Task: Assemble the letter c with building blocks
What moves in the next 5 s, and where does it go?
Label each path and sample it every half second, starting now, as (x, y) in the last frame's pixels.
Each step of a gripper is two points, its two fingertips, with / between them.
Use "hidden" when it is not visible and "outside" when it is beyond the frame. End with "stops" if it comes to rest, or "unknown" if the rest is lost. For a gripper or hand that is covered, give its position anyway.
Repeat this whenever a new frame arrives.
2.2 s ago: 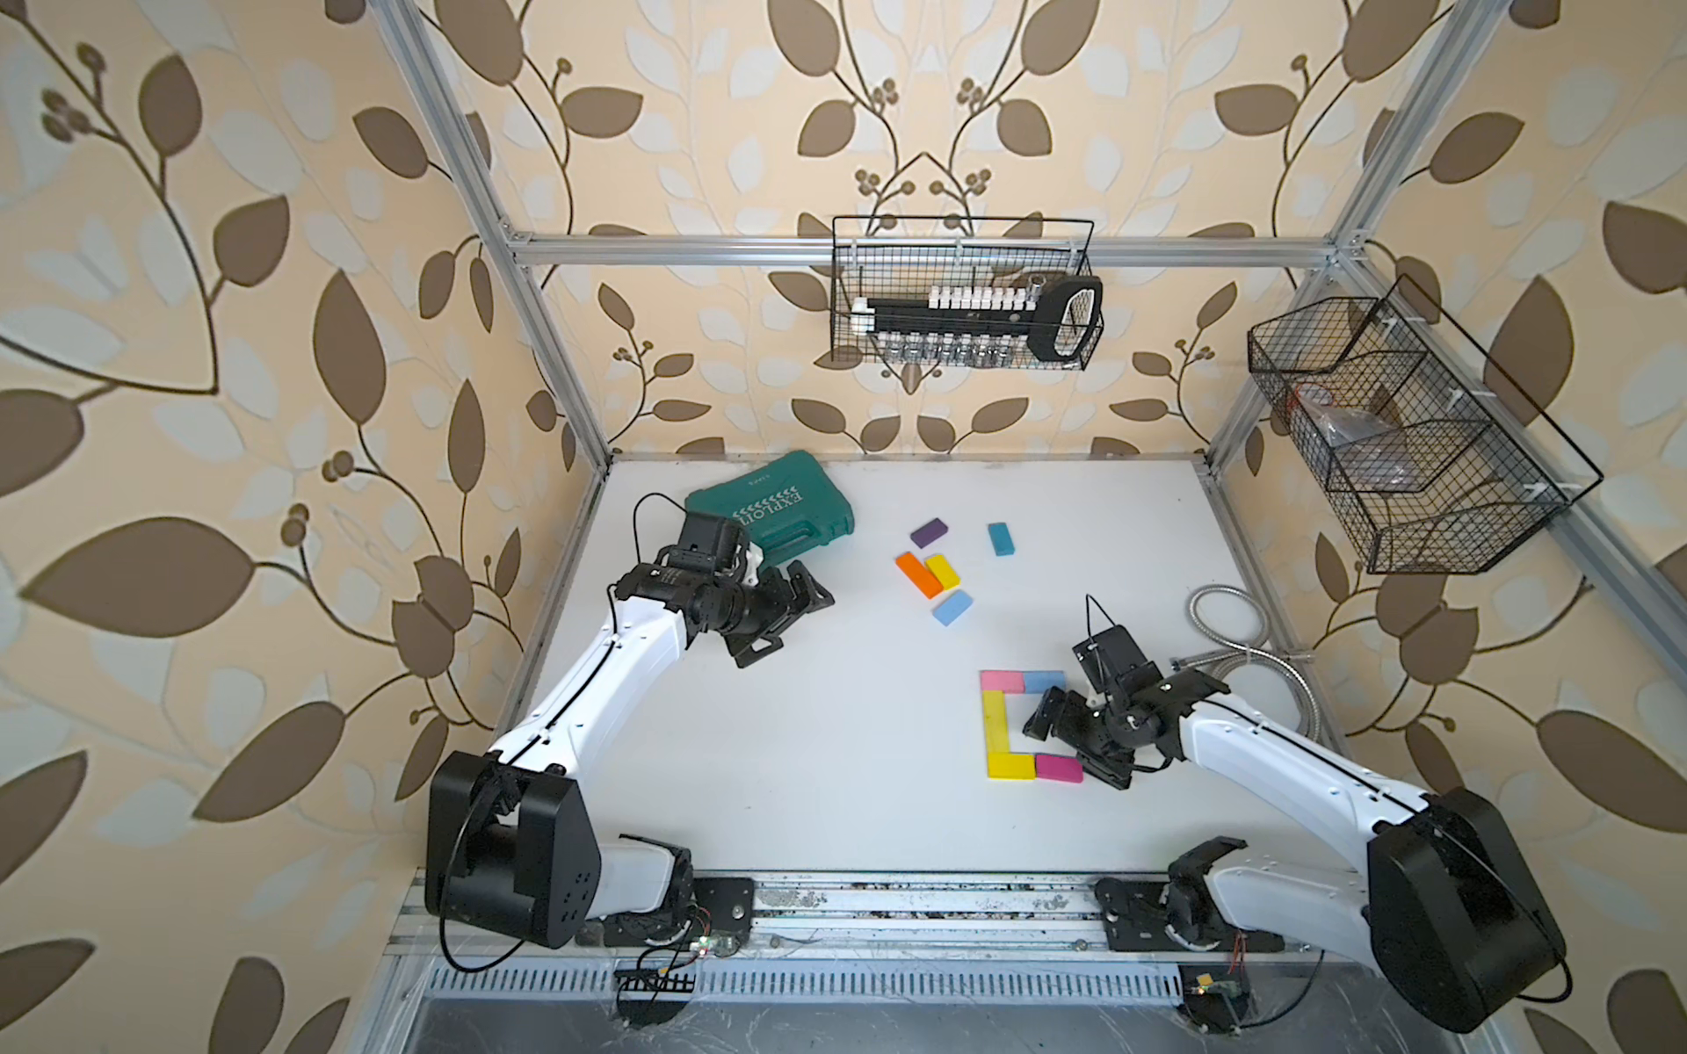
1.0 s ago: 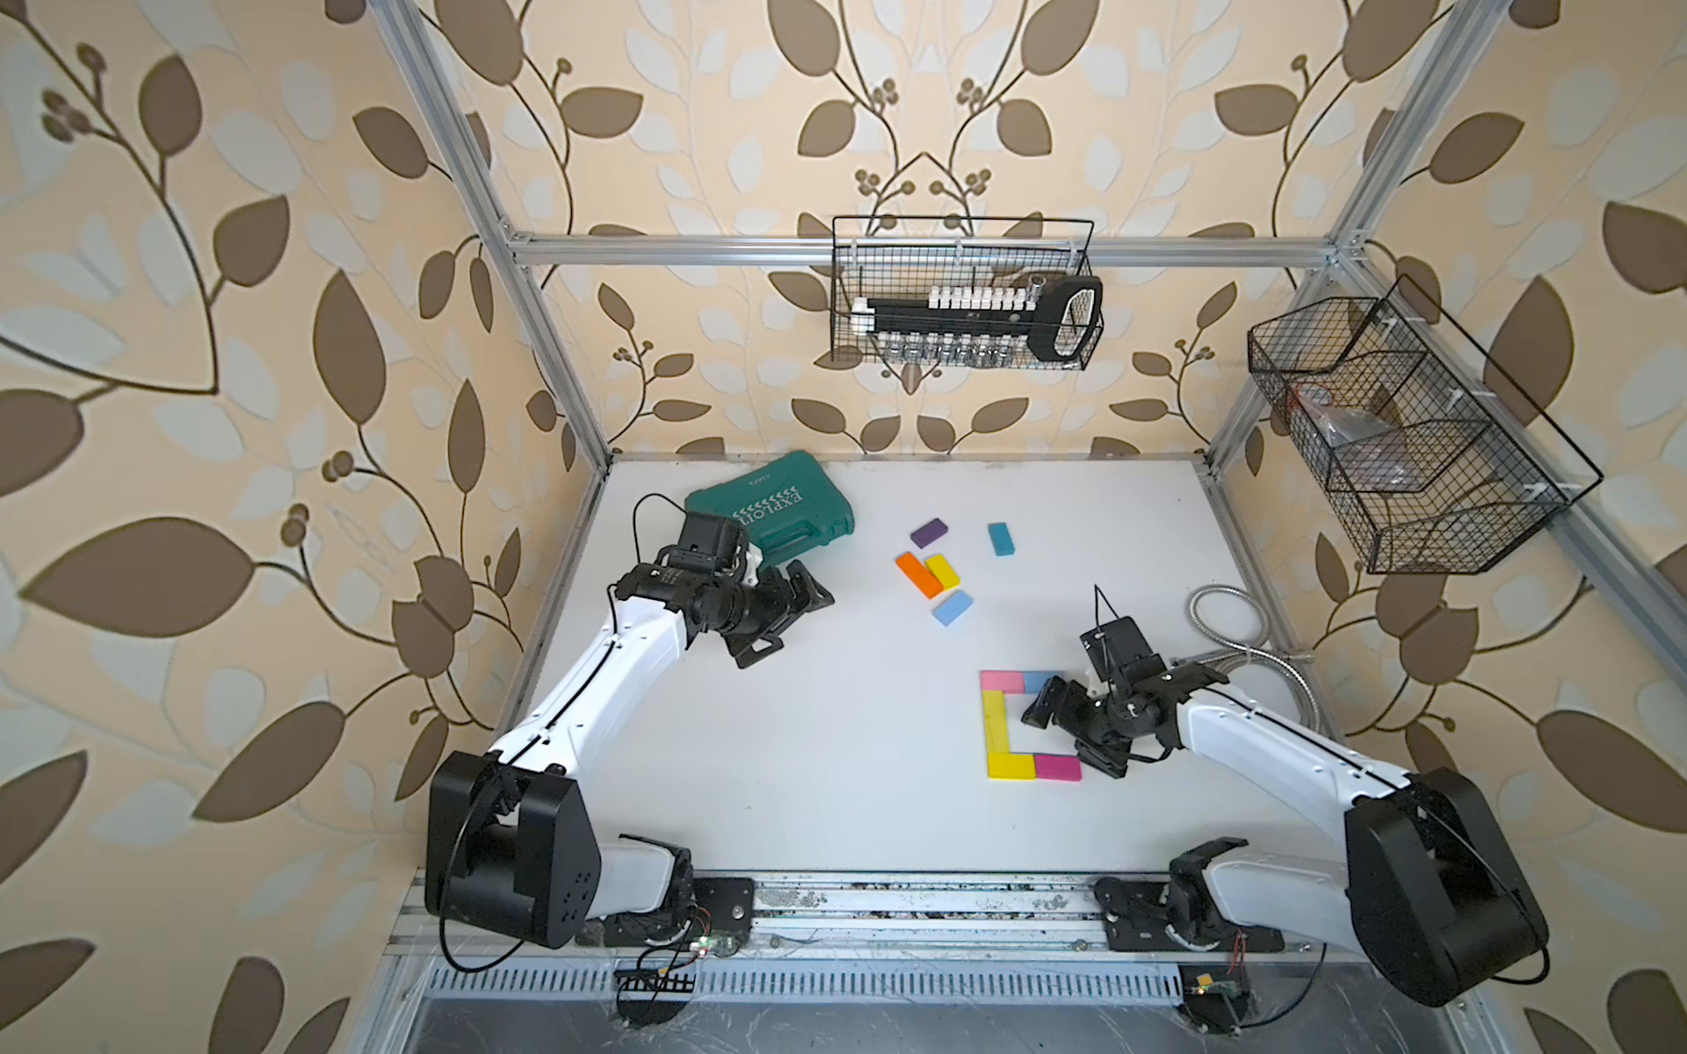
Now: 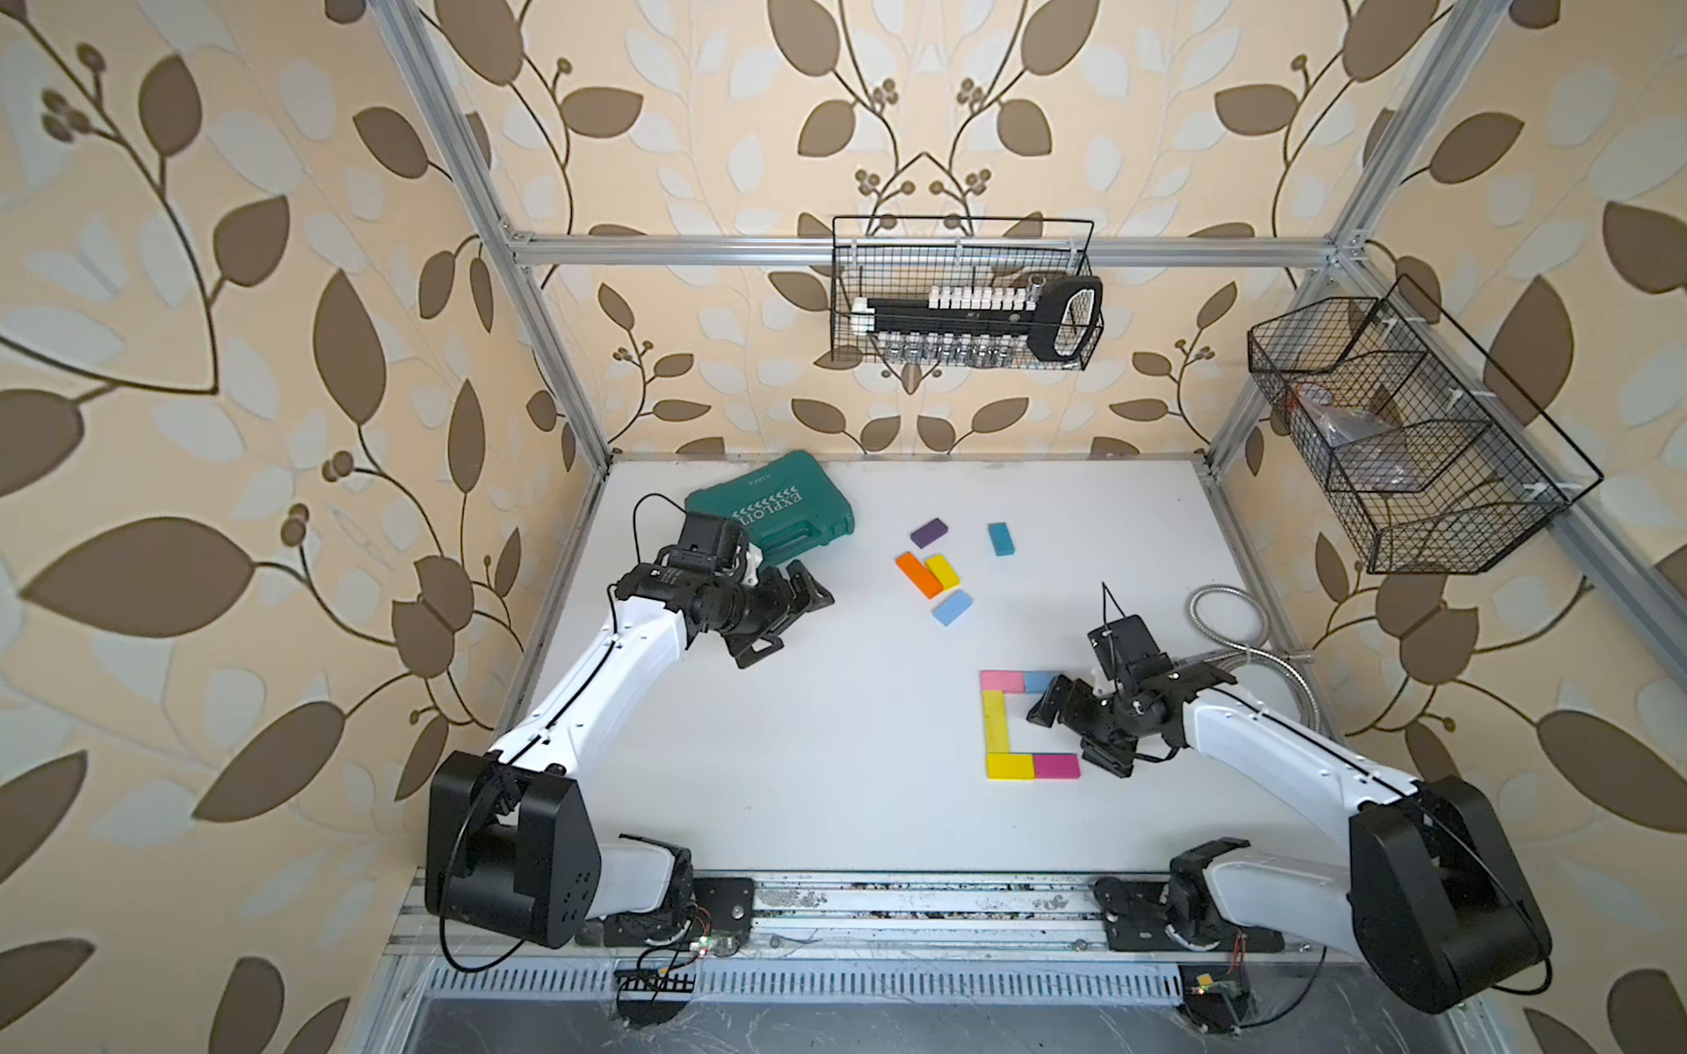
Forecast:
robot's left gripper: (784, 642)/(832, 600) (787, 657)/(835, 616) (792, 619)/(838, 579) (790, 620)/(835, 579) (786, 619)/(831, 578) (782, 618)/(826, 576) (752, 617)/(793, 570) (738, 618)/(778, 570) stops
robot's right gripper: (1032, 719)/(1082, 755) (1033, 630)/(1086, 656) (949, 587)/(1004, 585) (929, 597)/(980, 583) (931, 614)/(978, 594) (937, 616)/(967, 604) (903, 634)/(940, 627) (867, 674)/(905, 681) (881, 665)/(919, 672) (886, 678)/(922, 684) (885, 680)/(921, 686)

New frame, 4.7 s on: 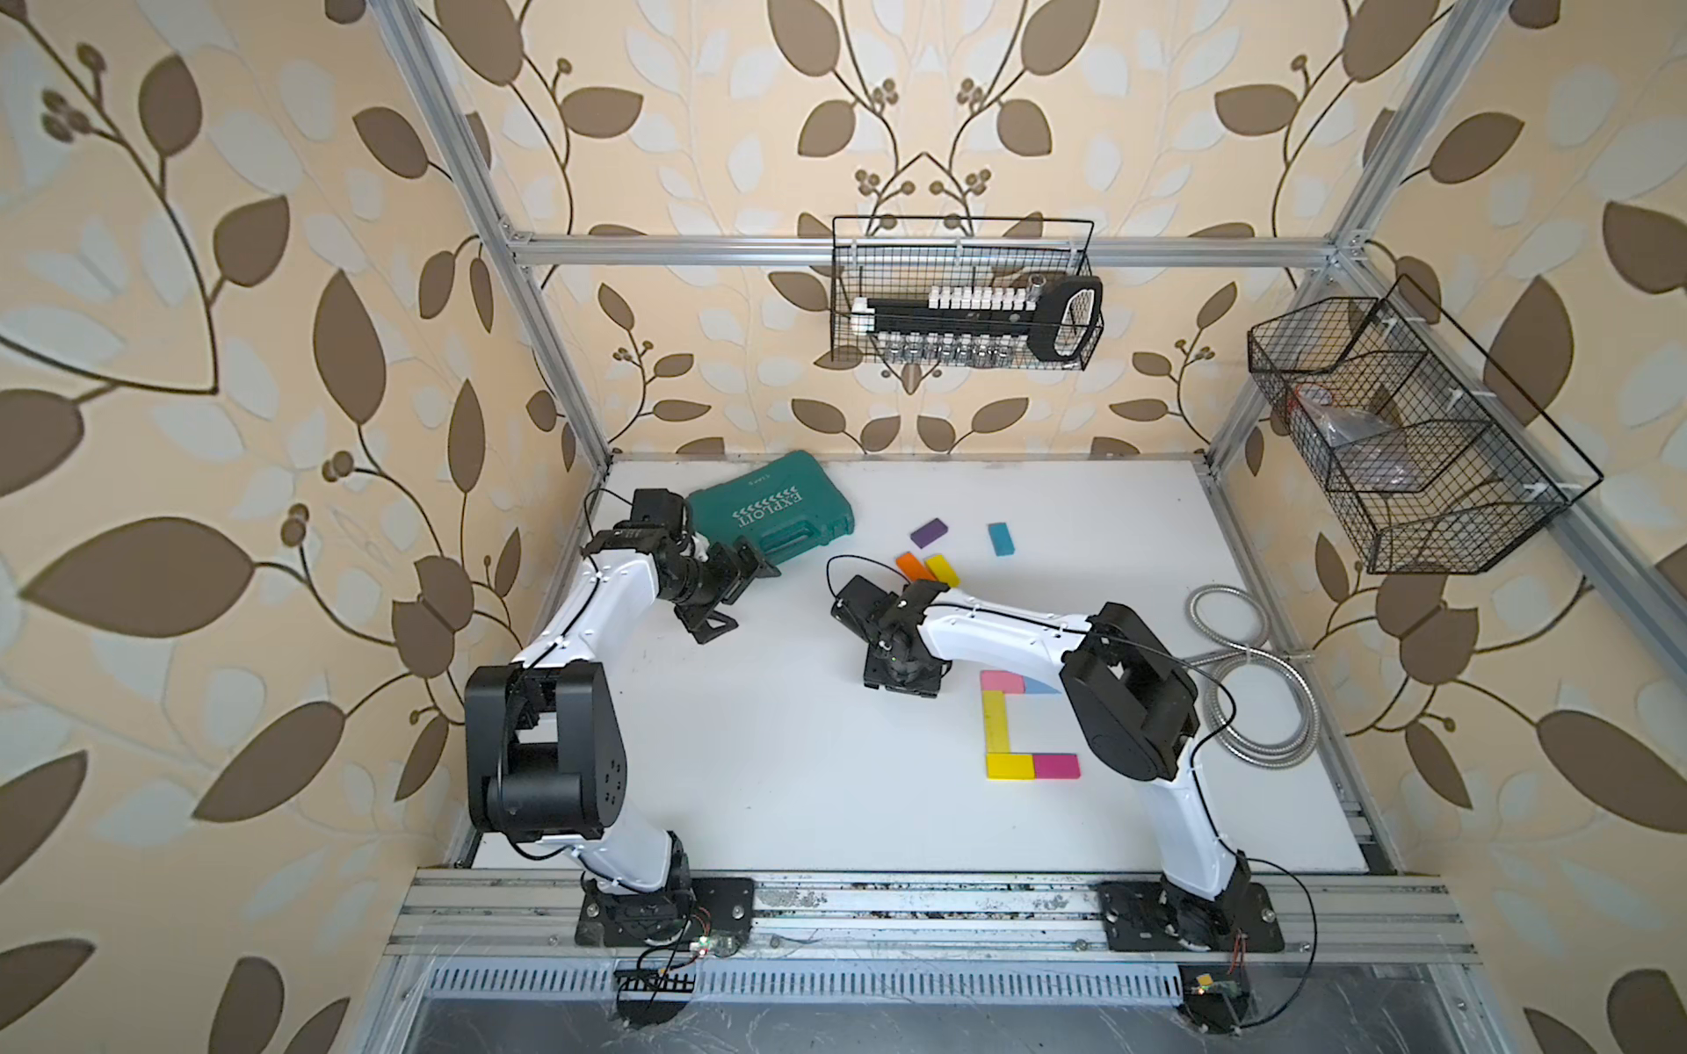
robot's left gripper: (738, 621)/(778, 573) (738, 621)/(778, 573) (738, 622)/(778, 573) (745, 619)/(786, 571) (830, 594)/(885, 569) (877, 538)/(927, 530) (901, 525)/(948, 536) (903, 523)/(945, 540) (913, 525)/(940, 537) (920, 529)/(935, 534) (900, 504)/(918, 507)
robot's right gripper: (883, 679)/(919, 686) (892, 682)/(928, 689) (892, 683)/(936, 689) (892, 636)/(948, 649) (1026, 597)/(1076, 626) stops

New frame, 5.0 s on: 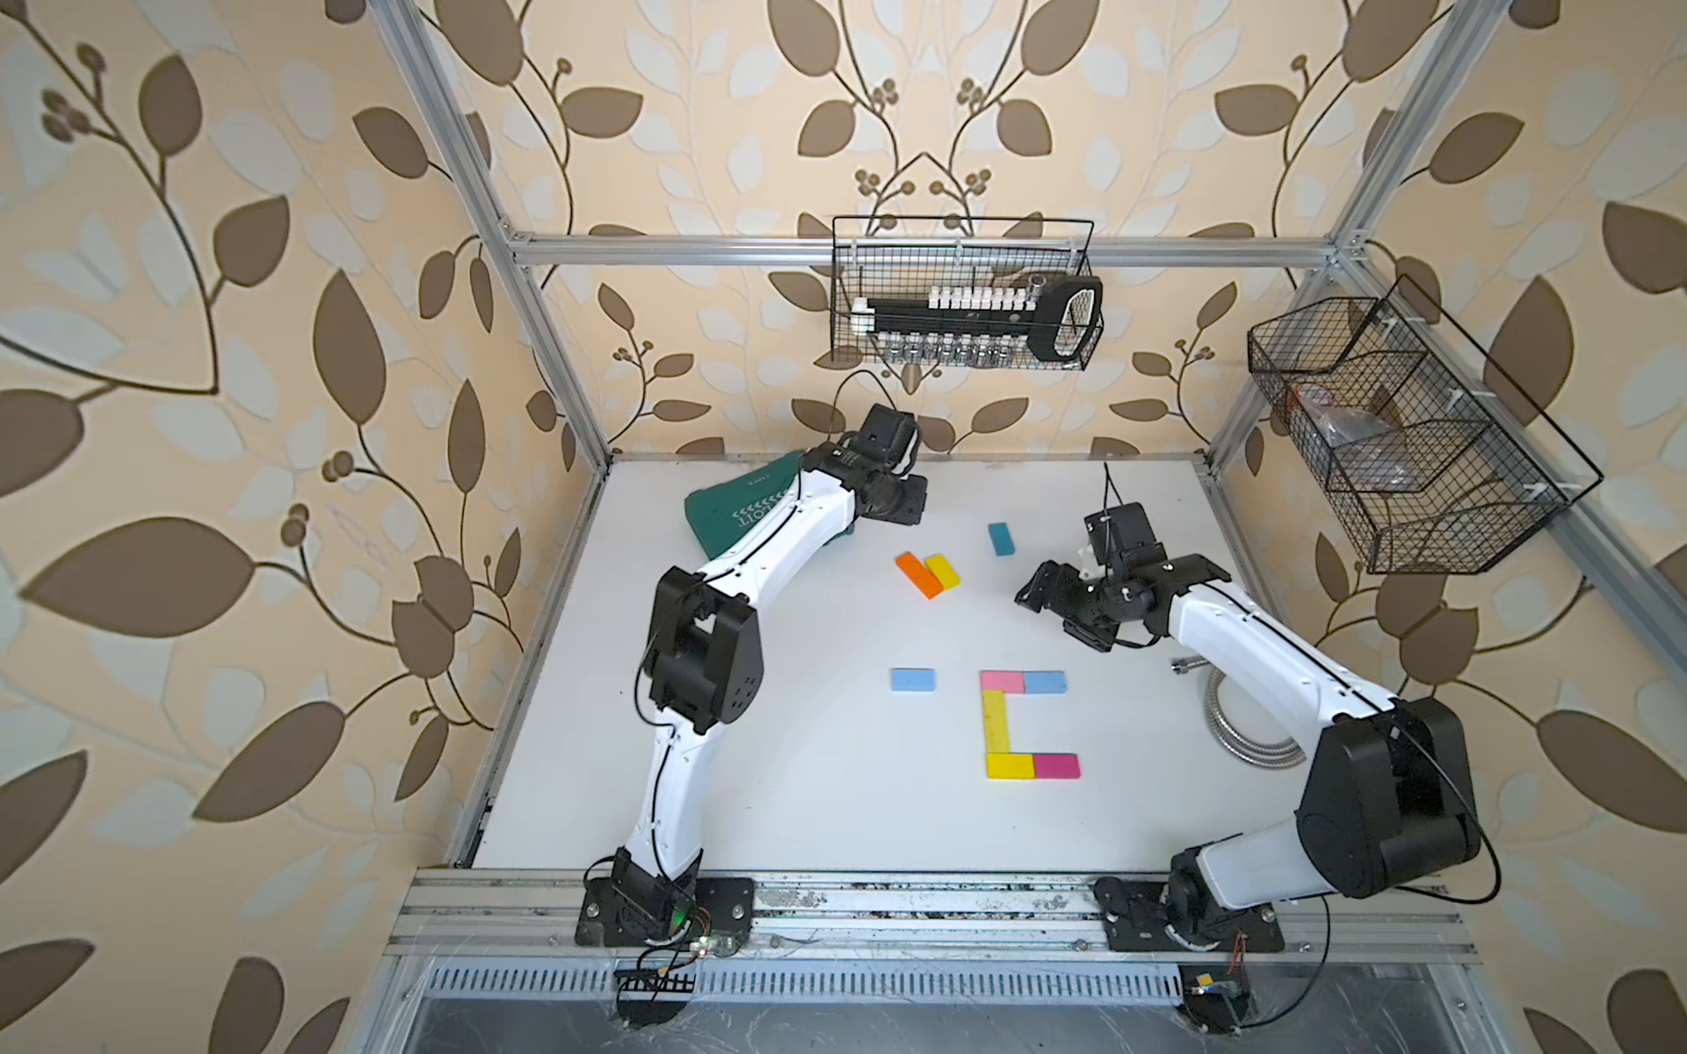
robot's left gripper: (900, 504)/(918, 507) (822, 673)/(841, 670) (822, 697)/(840, 689) (802, 707)/(859, 682) (801, 652)/(862, 678) (811, 677)/(855, 719) (816, 680)/(856, 722) (823, 675)/(861, 718) (830, 679)/(859, 709) stops
robot's right gripper: (1018, 599)/(1063, 627) (989, 618)/(1035, 639) stops

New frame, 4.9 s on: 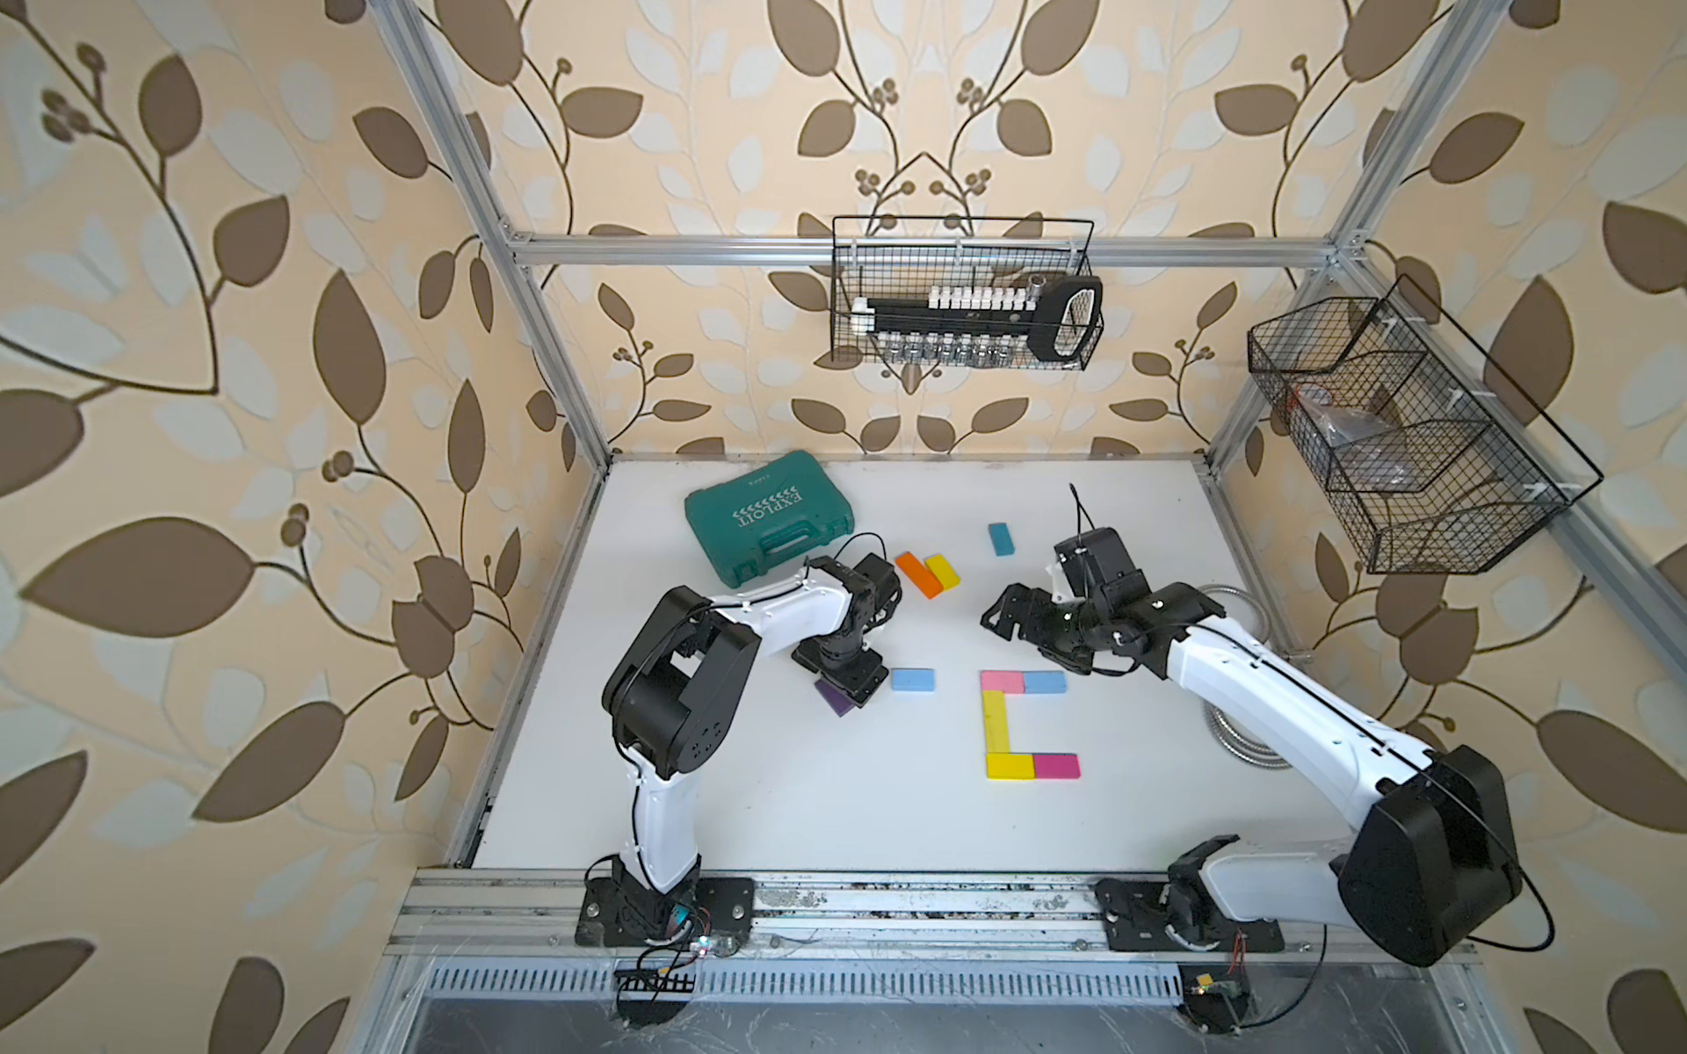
purple block: (836, 696) (835, 696) (834, 696) (854, 672) (862, 669) (859, 682) stops
robot's left gripper: (821, 672)/(862, 703) (819, 682)/(860, 710) (820, 687)/(856, 704) (837, 668)/(877, 666) (846, 666)/(886, 661) (841, 679)/(881, 675) (830, 682)/(890, 676) (811, 637)/(876, 624) (794, 672)/(849, 638) stops
robot's right gripper: (985, 621)/(1036, 647) (986, 621)/(1037, 646) (985, 621)/(1040, 648) (988, 625)/(1043, 652) (989, 624)/(1045, 652) (989, 624)/(1045, 652) (989, 625)/(1045, 653) (989, 625)/(1045, 653) (923, 652)/(980, 667) (902, 672)/(958, 680) (890, 677)/(945, 682)

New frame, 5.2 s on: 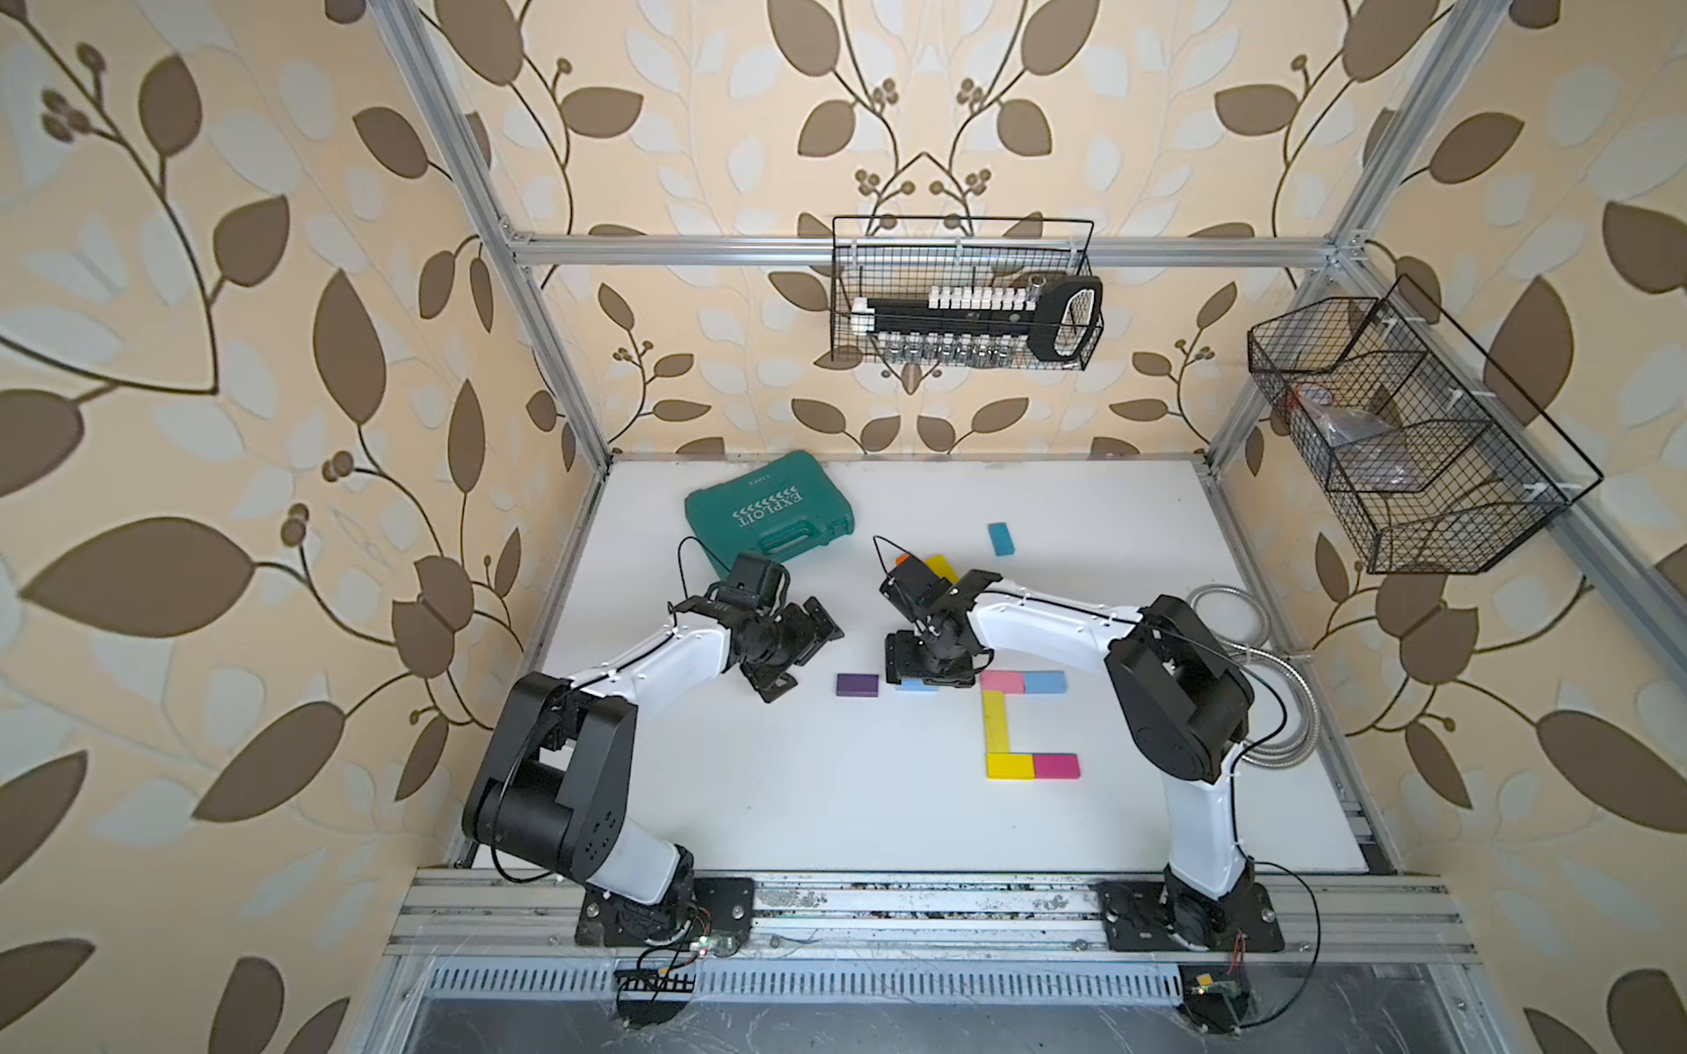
robot's left gripper: (796, 679)/(840, 634) (792, 680)/(835, 634) (792, 682)/(835, 636) (794, 681)/(836, 635) (811, 674)/(848, 626) (821, 678)/(853, 627) (833, 677)/(865, 625) (838, 677)/(869, 626) (838, 675)/(870, 623) (804, 650)/(843, 603) (754, 653)/(792, 604)
robot's right gripper: (892, 677)/(941, 680) (898, 681)/(934, 682) (894, 684)/(931, 685) (884, 674)/(942, 679) (899, 669)/(950, 692) (888, 663)/(935, 692) (887, 662)/(932, 693) (882, 660)/(926, 691) (884, 661)/(928, 690) (898, 645)/(952, 658) (871, 649)/(923, 658)

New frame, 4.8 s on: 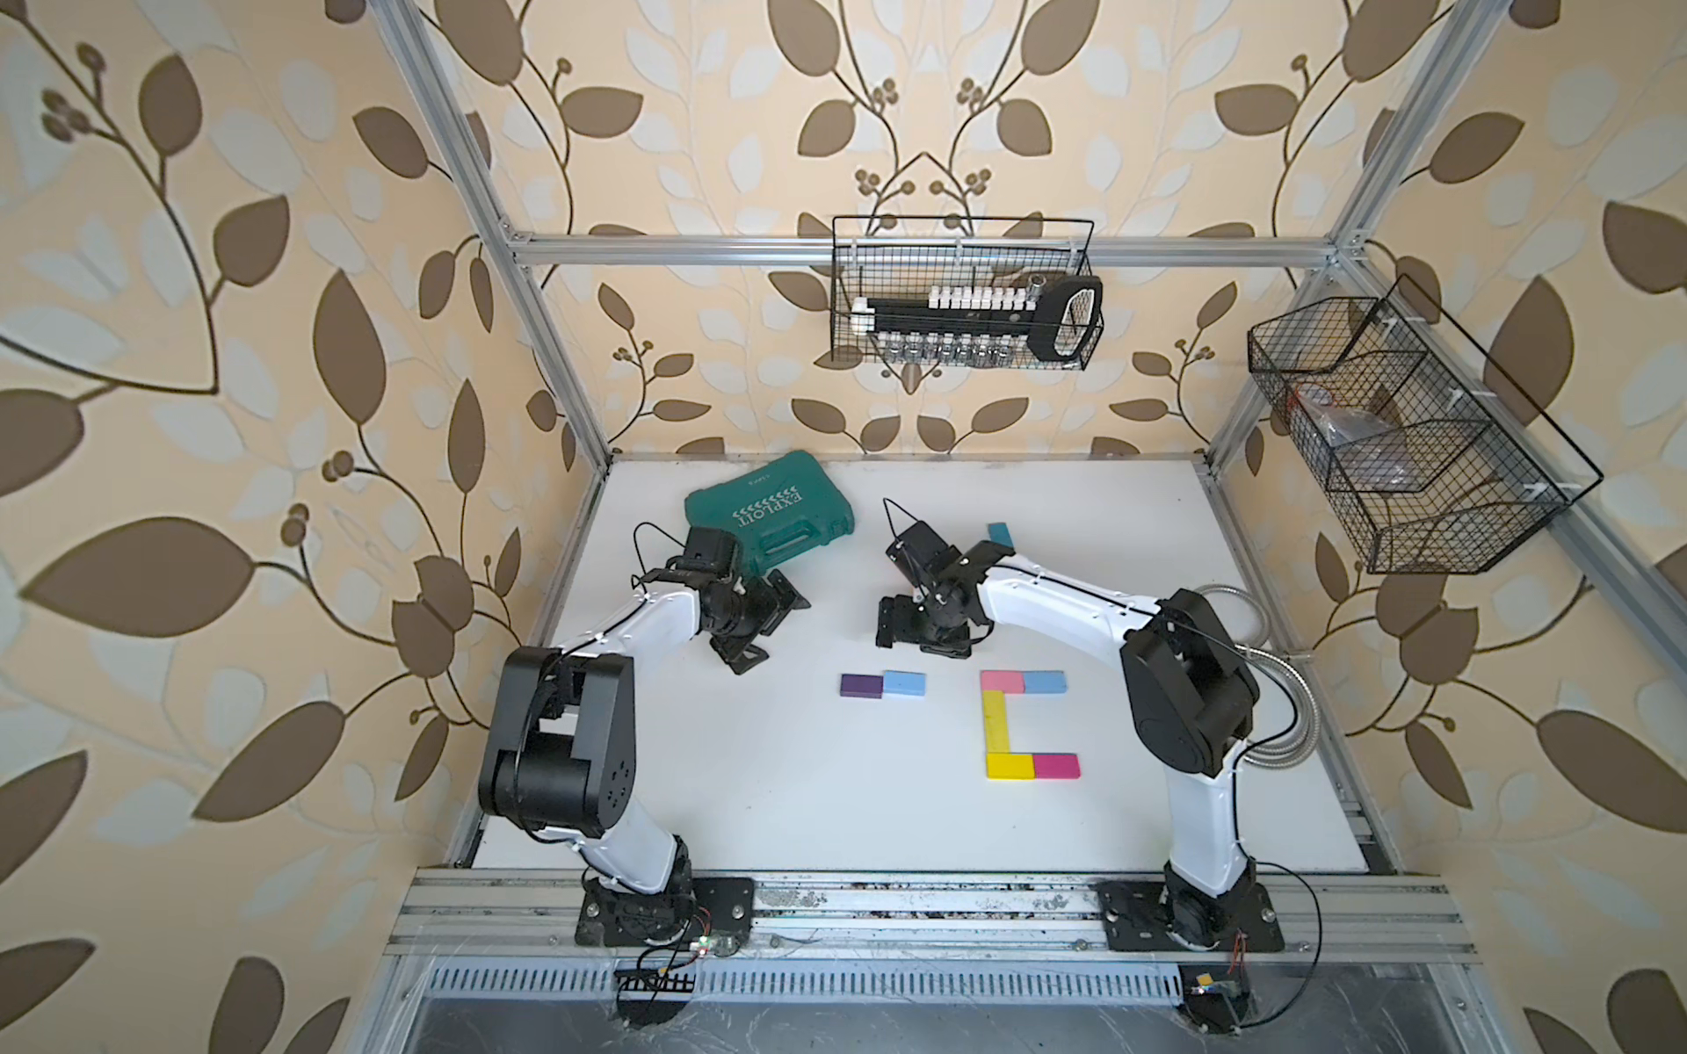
robot's left gripper: (768, 653)/(807, 605) (753, 652)/(790, 603) (755, 655)/(792, 606) (763, 664)/(798, 613) (806, 667)/(842, 617) (822, 678)/(857, 629) (831, 676)/(866, 627) stops
robot's right gripper: (880, 642)/(933, 650) (858, 654)/(909, 663) (839, 665)/(890, 673) (854, 649)/(905, 660) (893, 672)/(943, 691) stops

